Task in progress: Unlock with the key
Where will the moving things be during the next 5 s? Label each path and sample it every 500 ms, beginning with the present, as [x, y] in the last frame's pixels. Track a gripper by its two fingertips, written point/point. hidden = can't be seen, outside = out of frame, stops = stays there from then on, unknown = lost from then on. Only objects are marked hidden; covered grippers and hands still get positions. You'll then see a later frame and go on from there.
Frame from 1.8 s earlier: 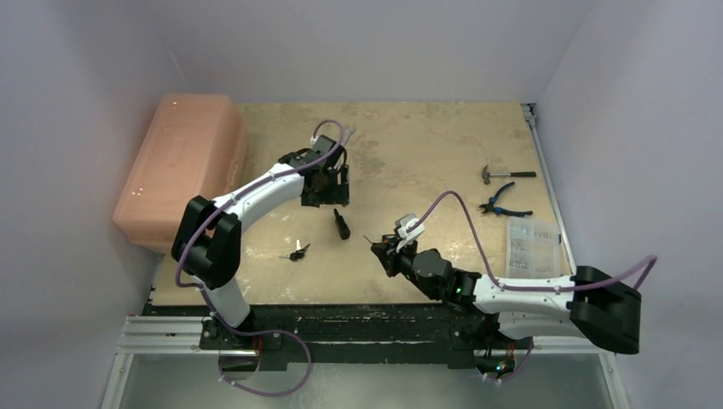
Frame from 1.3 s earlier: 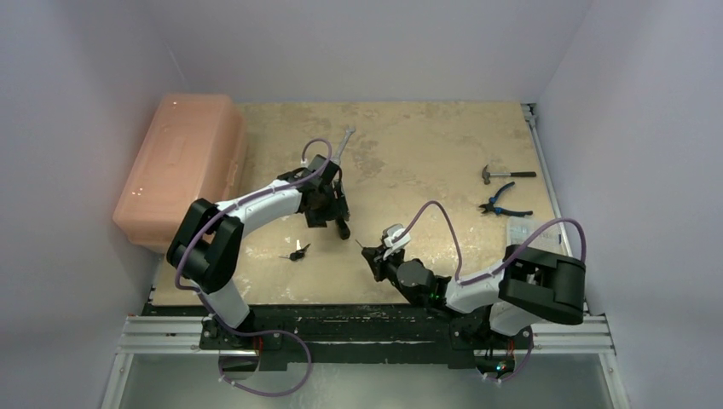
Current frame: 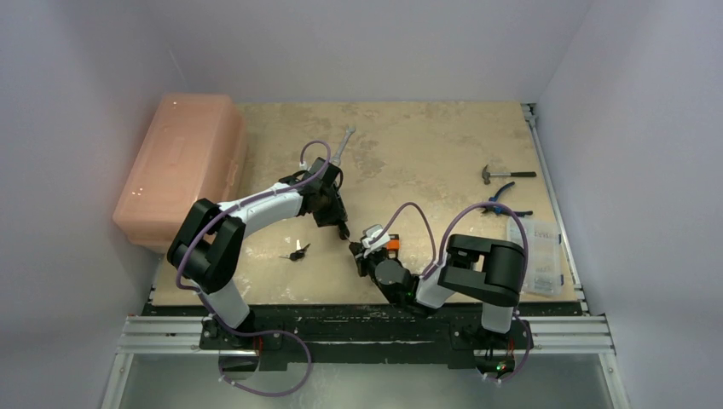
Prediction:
black padlock: [341, 224] [341, 224] [341, 224] [342, 224] [342, 224] [342, 224] [346, 222] [348, 221] [349, 224] [346, 237] [345, 246]
black-headed key: [351, 244] [350, 243] [349, 242] [348, 241] [347, 238] [347, 237] [351, 235] [355, 235] [356, 238] [354, 251] [354, 259]
robot's left gripper: [337, 223]/[345, 219] [337, 223]/[345, 219] [336, 222]/[345, 218] [337, 224]/[346, 220] [338, 226]/[347, 222] [339, 226]/[347, 223] [342, 225]/[350, 222] [347, 227]/[354, 224] [346, 226]/[353, 223] [339, 234]/[346, 231] [337, 250]/[356, 242]

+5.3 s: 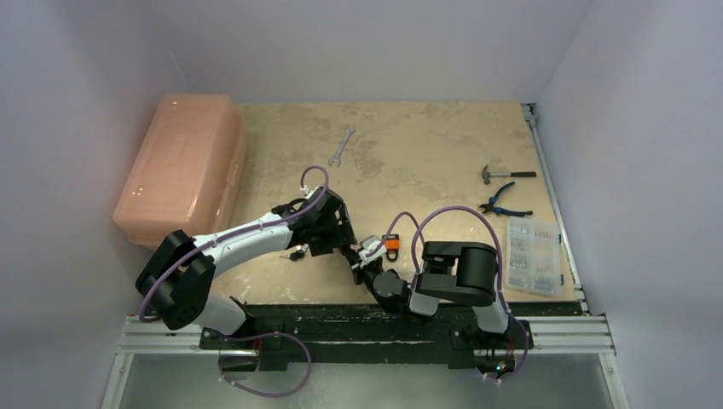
black padlock: [345, 246] [344, 246] [345, 245] [348, 237] [352, 220] [356, 207] [361, 203] [366, 205] [371, 208] [371, 209] [376, 212]
black-headed key: [354, 259] [353, 260] [353, 259] [355, 251] [360, 237] [364, 227] [367, 226] [366, 231] [364, 236] [363, 238] [369, 241]
robot's left gripper: [333, 250]/[354, 242] [327, 247]/[346, 239] [343, 240]/[345, 239] [345, 239]/[350, 237] [348, 224]/[354, 220] [355, 210]/[361, 207] [359, 208]/[365, 206] [364, 209]/[370, 208] [367, 212]/[371, 215] [365, 214]/[369, 219] [374, 218]/[377, 222]
robot's right gripper: [348, 250]/[348, 250] [346, 252]/[346, 252] [347, 251]/[348, 251] [351, 248]/[351, 248] [356, 232]/[356, 232] [362, 221]/[362, 221] [349, 231]/[368, 218] [369, 234]/[391, 214] [376, 242]/[387, 220] [380, 253]/[376, 230] [380, 251]/[373, 233]

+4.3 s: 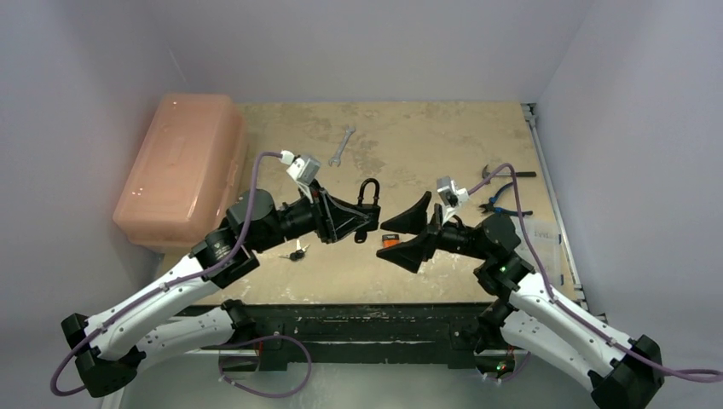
black padlock: [368, 208] [374, 211] [379, 213] [385, 216] [382, 221] [379, 227] [380, 226] [387, 218] stops
black-headed key: [360, 237] [366, 240] [372, 242] [378, 245] [376, 249] [375, 253] [378, 252] [384, 242] stops
robot's left gripper: [364, 211]/[368, 215] [369, 217]/[372, 221] [377, 219]/[379, 224] [380, 218]/[382, 223] [377, 213]/[384, 227] [369, 193]/[385, 209] [382, 204]/[389, 210] [384, 202]/[387, 203] [371, 205]/[387, 204] [373, 199]/[394, 201] [380, 197]/[396, 197]
robot's right gripper: [380, 251]/[382, 226] [381, 254]/[374, 233] [379, 250]/[373, 234] [378, 246]/[372, 232] [374, 243]/[371, 235] [374, 249]/[374, 242] [375, 247]/[376, 240] [380, 238]/[384, 232] stops

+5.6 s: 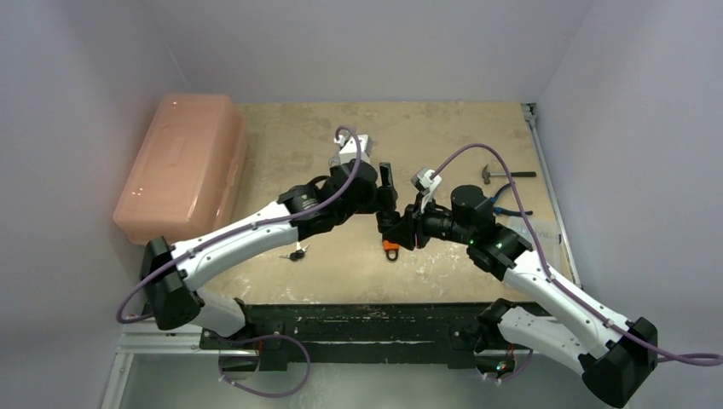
black padlock: [387, 212] [383, 228] [381, 238] [381, 236] [378, 221] [375, 211] [366, 212] [348, 216] [334, 214] [327, 209] [328, 207]
black-headed key: [387, 236] hidden hidden hidden hidden hidden [377, 233] [361, 234] [344, 229] [333, 223] [334, 219]
robot's left gripper: [365, 194]/[395, 193] [354, 177]/[375, 192] [379, 201]/[384, 228] [386, 216]/[387, 229] [374, 195]/[384, 201] [360, 192]/[376, 194] [310, 182]/[344, 187] [275, 176]/[313, 183] [272, 180]/[309, 187] stops
robot's right gripper: [385, 233]/[390, 227] [380, 249]/[382, 241] [385, 263]/[382, 254] [385, 263]/[382, 253] [378, 239]/[379, 232] [376, 229]/[381, 223] [371, 223]/[375, 217] [352, 228]/[357, 226] [330, 216]/[335, 216] [324, 216]/[329, 217] [322, 211]/[330, 213]

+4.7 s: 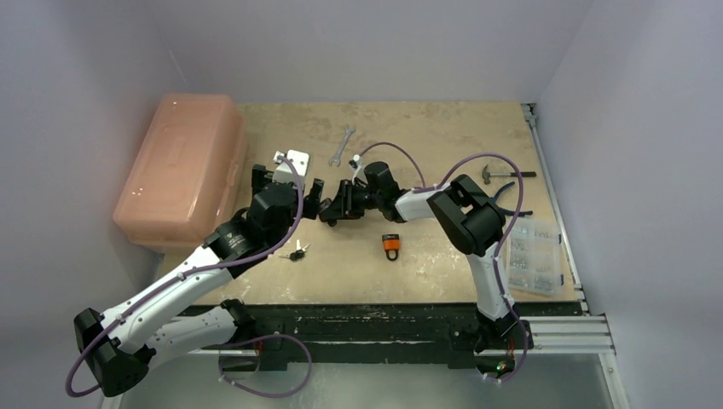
robot's right gripper: [323, 215]/[328, 216] [321, 210]/[331, 211] [328, 203]/[346, 203] [362, 202]/[389, 203] [390, 242]/[412, 243] [404, 245]/[415, 245] [388, 253]/[395, 252] [354, 236]/[363, 236] [343, 227]/[368, 219] [351, 241]/[371, 219] [366, 250]/[384, 229]

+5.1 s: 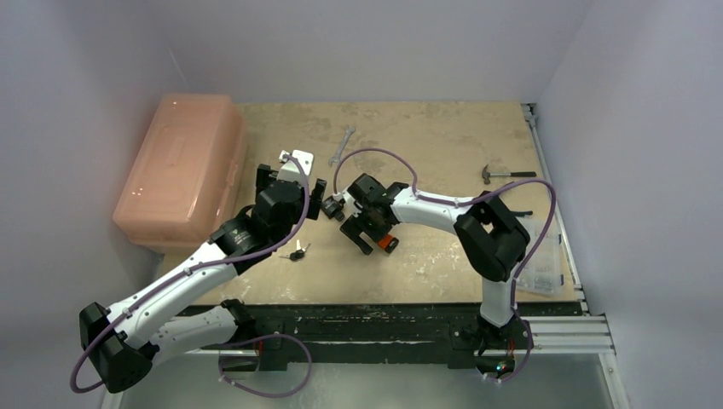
orange padlock: [385, 242] [387, 242] [386, 241] [382, 239] [380, 234] [385, 227] stops
bunch of keys on a ring: [297, 253] [297, 253] [297, 253] [297, 253] [297, 253] [297, 253] [297, 253] [298, 253] [300, 254] [302, 255] [312, 254]
robot's left gripper: [277, 182]/[312, 191] [278, 183]/[312, 192] [279, 183]/[313, 192] [280, 184]/[313, 192] [279, 184]/[313, 193] [280, 184]/[313, 193] [292, 197]/[322, 206] [285, 232]/[314, 234] [291, 244]/[309, 245] [307, 245]/[308, 245] [313, 246]/[313, 246]
robot's right gripper: [366, 250]/[385, 229] [378, 244]/[392, 234] [378, 246]/[392, 241] [367, 229]/[380, 236] [372, 229]/[385, 237] [374, 212]/[399, 222] [377, 205]/[407, 213] [390, 212]/[421, 220] [394, 219]/[425, 226] stops

